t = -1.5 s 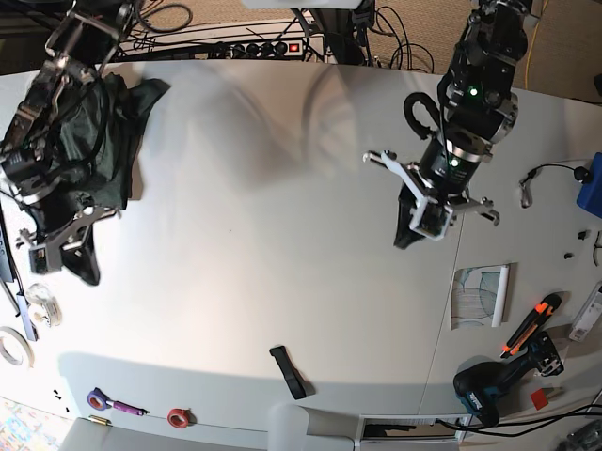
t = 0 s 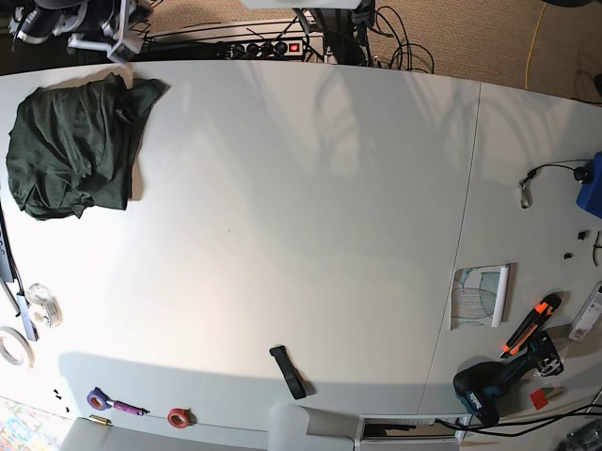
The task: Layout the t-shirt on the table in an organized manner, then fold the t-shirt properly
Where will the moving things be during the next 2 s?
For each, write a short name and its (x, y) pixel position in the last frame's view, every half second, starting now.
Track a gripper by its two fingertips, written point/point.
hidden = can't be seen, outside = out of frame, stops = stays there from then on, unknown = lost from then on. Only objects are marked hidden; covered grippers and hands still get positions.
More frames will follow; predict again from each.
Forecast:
robot's left gripper: outside outside outside outside (406, 5)/(403, 4)
robot's right gripper: (145, 1)/(144, 1) outside outside outside (238, 9)/(238, 9)

